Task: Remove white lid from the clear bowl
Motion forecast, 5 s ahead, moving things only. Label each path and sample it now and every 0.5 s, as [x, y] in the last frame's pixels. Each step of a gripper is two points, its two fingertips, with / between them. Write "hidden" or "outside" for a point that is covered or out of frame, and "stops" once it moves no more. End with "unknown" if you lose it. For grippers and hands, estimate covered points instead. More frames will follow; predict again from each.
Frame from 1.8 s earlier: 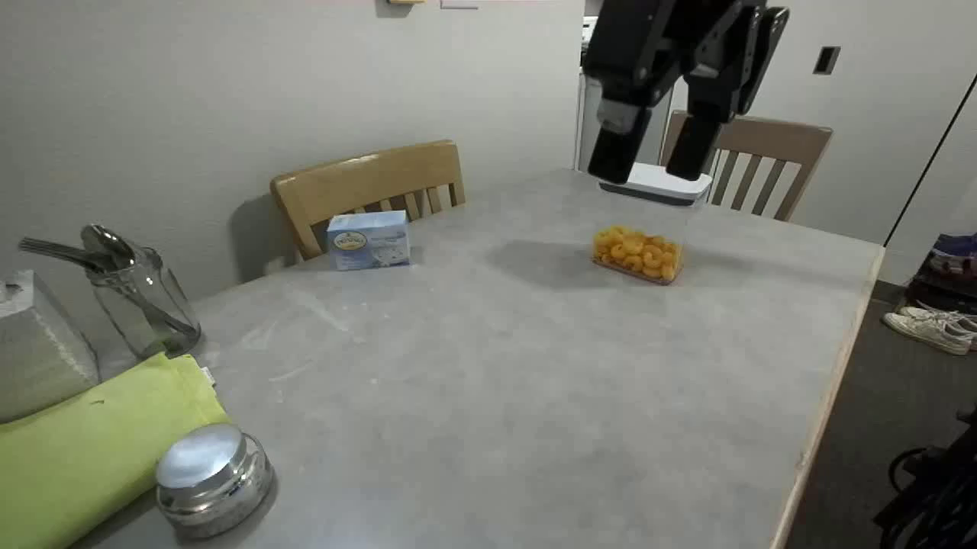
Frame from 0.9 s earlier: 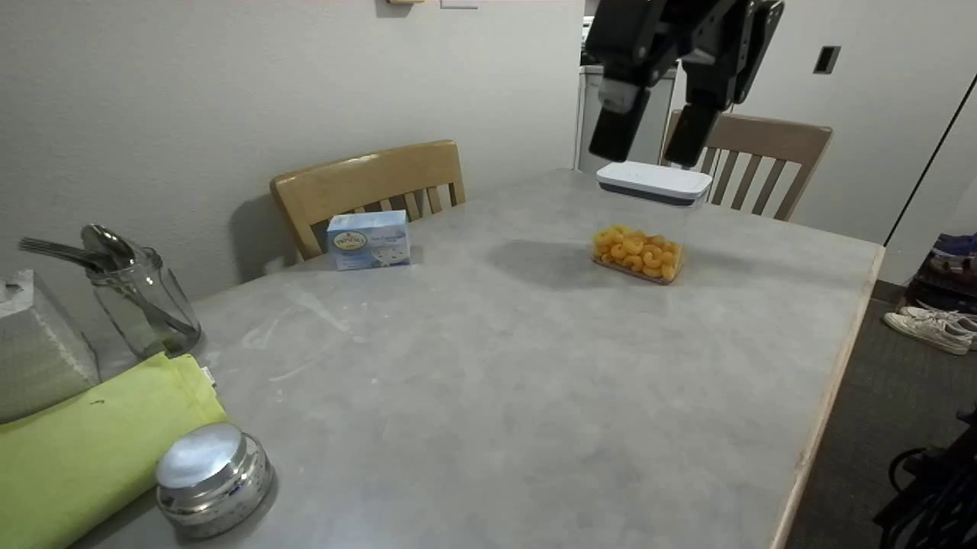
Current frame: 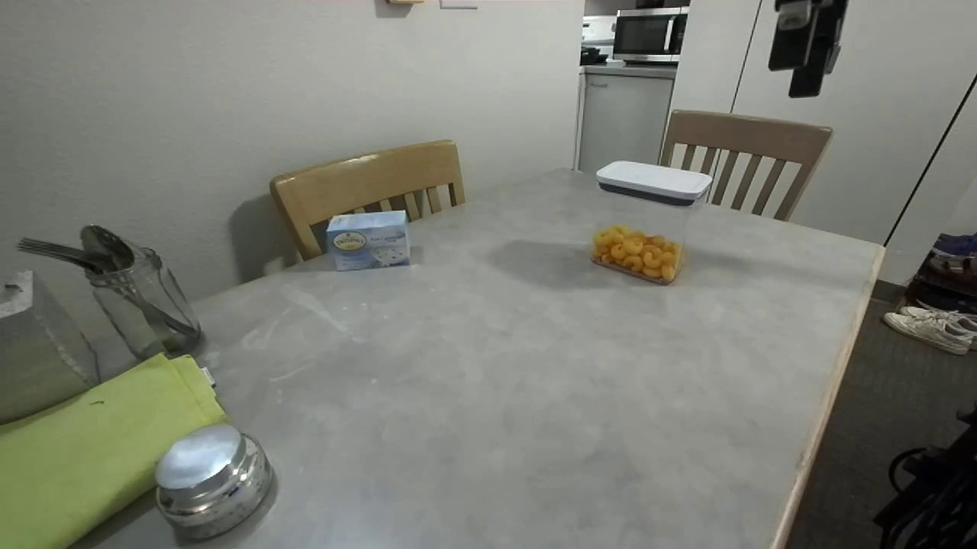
gripper: [799, 96]/[785, 72] [790, 99]/[781, 77] [723, 116]/[726, 126] [677, 130]/[674, 140] [677, 132]/[678, 149] [663, 132]/[657, 147] [662, 160]/[658, 163] [661, 175]/[661, 175] [650, 173]/[650, 173] [655, 175]/[655, 175] [663, 180]/[663, 180]

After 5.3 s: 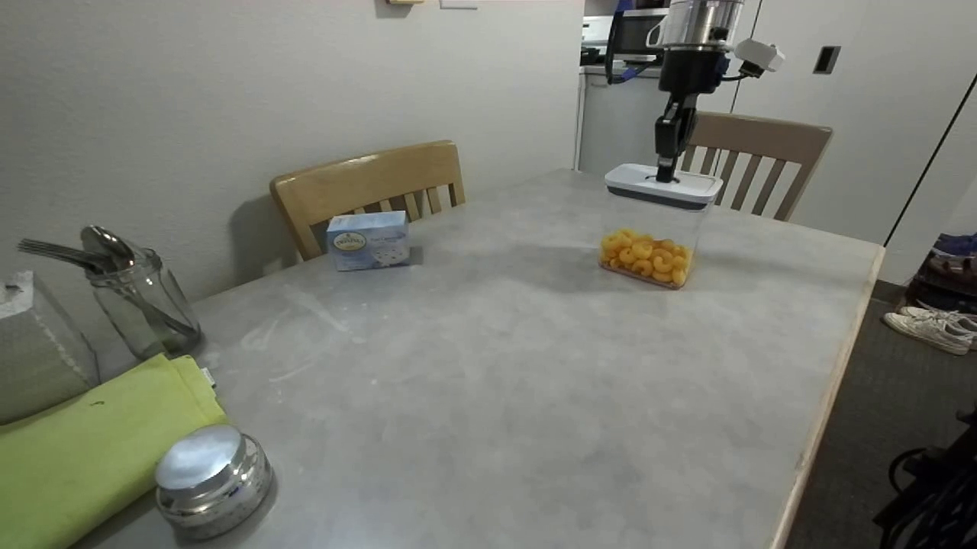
white lid: [663, 186] [668, 185] [673, 185] [670, 184] [666, 183] [664, 183] [664, 183] [662, 182] [652, 165] [638, 139] [616, 158]
gripper: [665, 181]/[665, 181] [670, 180]/[670, 181] [675, 178]/[675, 178] [665, 161]/[665, 161] [664, 156]/[663, 158] [671, 155]/[667, 167] [669, 162]/[660, 178] [663, 169]/[656, 179] [661, 168]/[655, 177] [643, 128]/[635, 137] [614, 135]/[603, 143]

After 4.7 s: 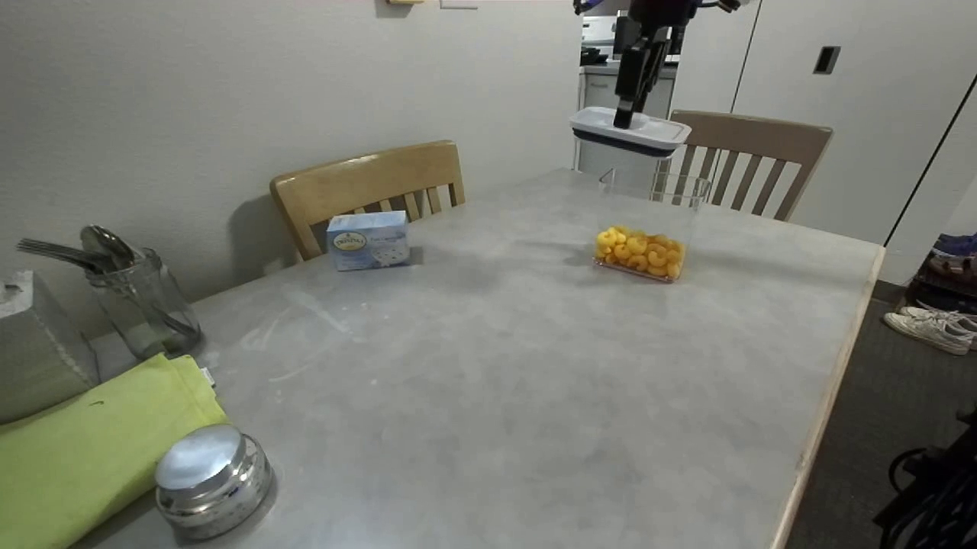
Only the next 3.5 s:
white lid: [629, 131] [609, 171] [606, 241] [596, 287] [591, 286] stops
gripper: [632, 117]/[623, 126] [610, 153]/[598, 163] [613, 241]/[605, 256] [596, 269]/[588, 285] [591, 256]/[579, 279] [590, 198]/[575, 222] [588, 150]/[573, 172] [596, 138]/[580, 159]

